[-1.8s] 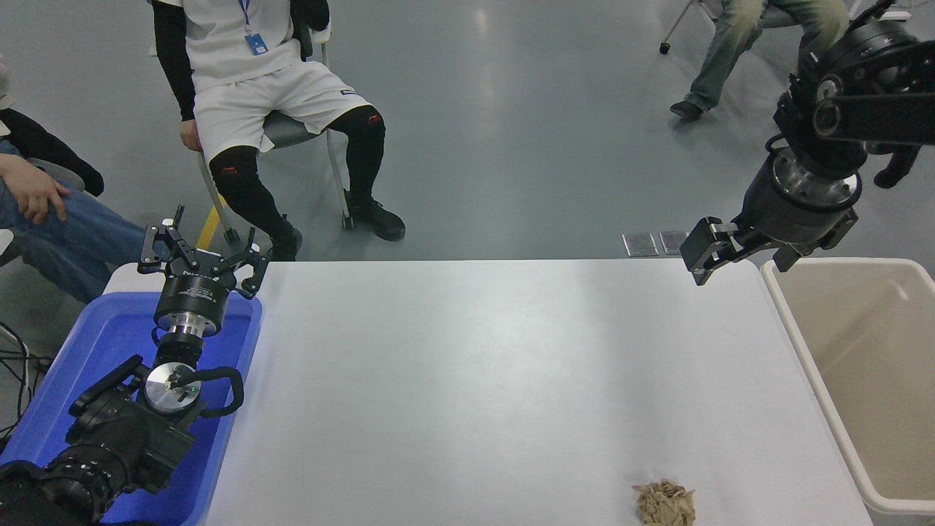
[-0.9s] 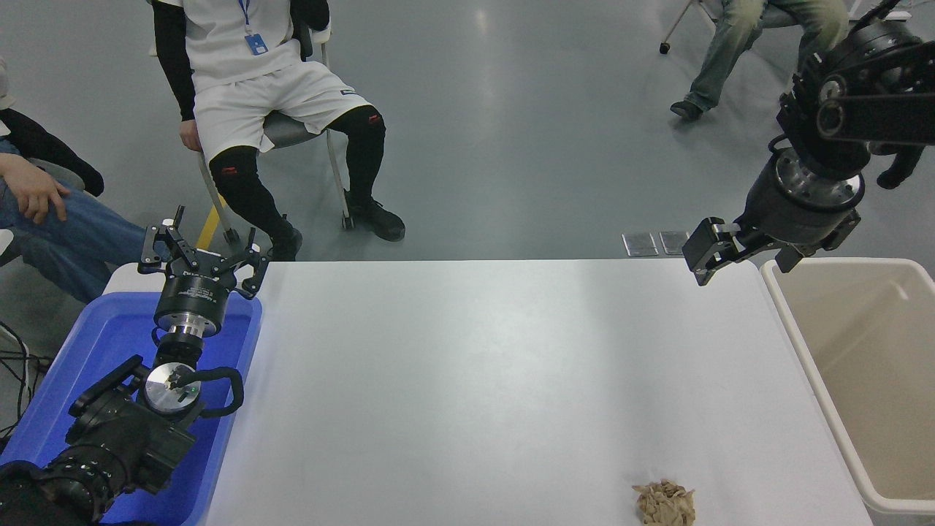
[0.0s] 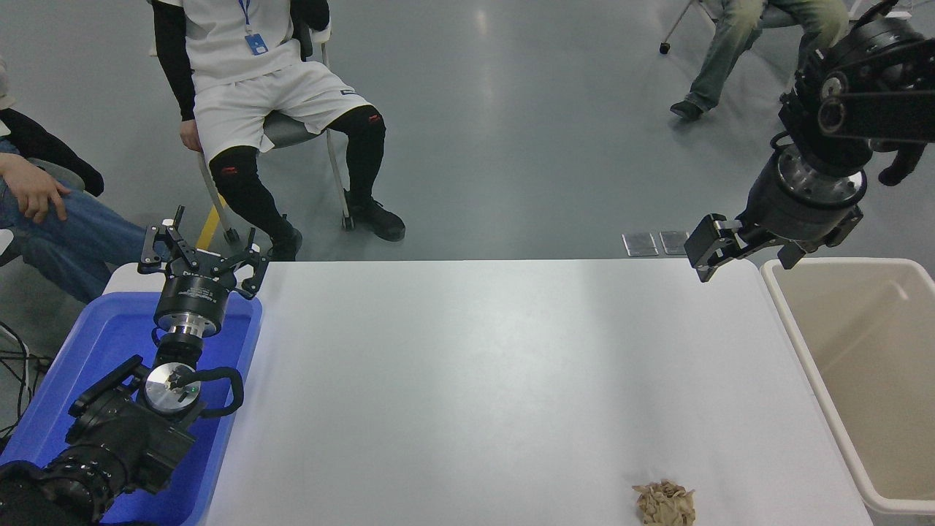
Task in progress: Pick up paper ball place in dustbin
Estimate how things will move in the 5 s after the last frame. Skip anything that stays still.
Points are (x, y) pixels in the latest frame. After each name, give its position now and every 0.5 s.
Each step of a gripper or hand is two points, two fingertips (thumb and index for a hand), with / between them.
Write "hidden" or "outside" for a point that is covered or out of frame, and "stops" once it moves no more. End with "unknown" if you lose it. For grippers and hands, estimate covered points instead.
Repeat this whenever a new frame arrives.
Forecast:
human hand on the left: (67, 191)/(63, 221) (67, 191)/(63, 221) (67, 191)/(63, 221) (67, 191)/(63, 221) (67, 191)/(63, 221) (76, 198)/(69, 229) (82, 206)/(72, 238) stops
robot's right gripper: (707, 272)/(784, 261) (715, 270)/(792, 259) (719, 273)/(797, 262) (718, 314)/(792, 310) (680, 414)/(747, 411) (652, 452)/(714, 444) (648, 488)/(708, 478) (642, 498)/(699, 489) (644, 505)/(700, 496) (652, 510)/(702, 503) (679, 517)/(679, 517)

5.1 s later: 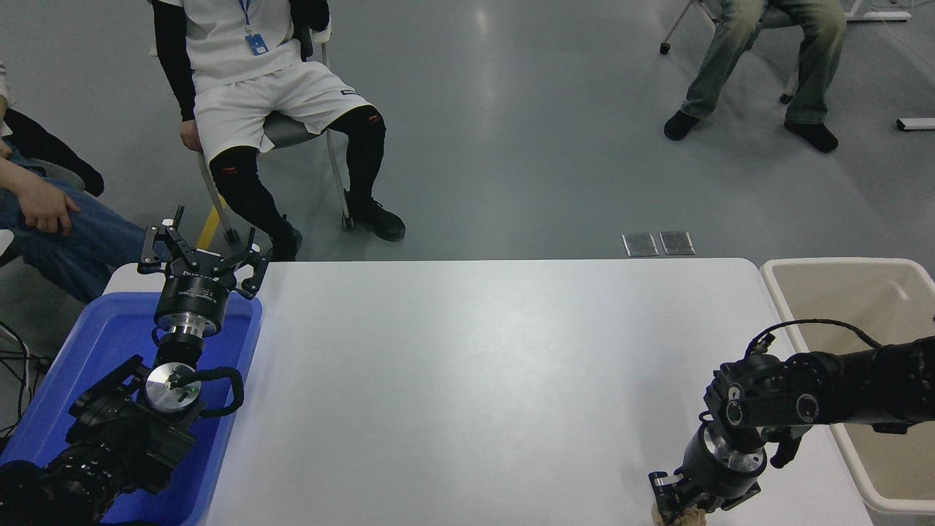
crumpled brown paper ball: (679, 513) (698, 488) (721, 388) (761, 265) (823, 214) (928, 222) hidden hidden (932, 361) (932, 362) (915, 381)
robot's right gripper: (682, 519)/(682, 519) (697, 503)/(697, 503) (717, 397)/(717, 397) (758, 256)/(758, 256) (798, 203)/(798, 203) outside outside outside outside outside outside

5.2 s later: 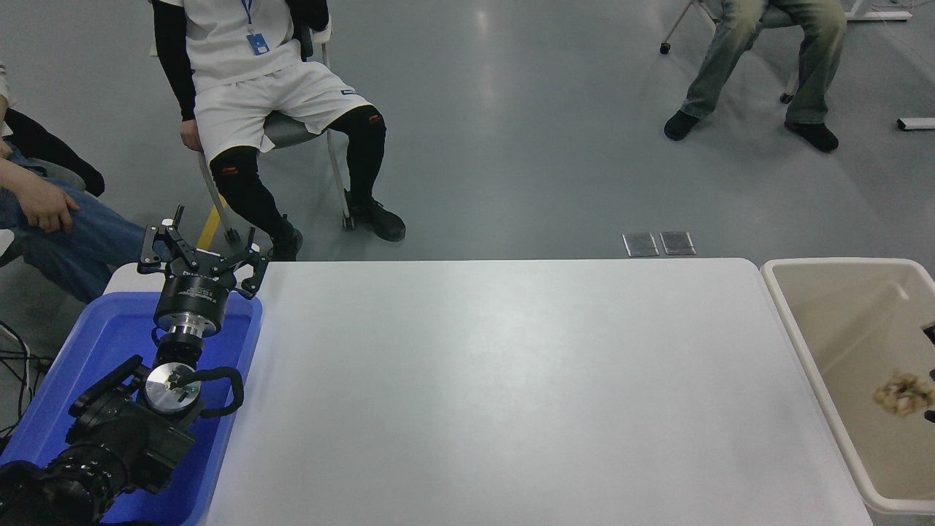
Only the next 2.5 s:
robot's right gripper: outside outside (897, 290)/(915, 348) (839, 246)/(814, 299) (784, 224)/(739, 265) unknown

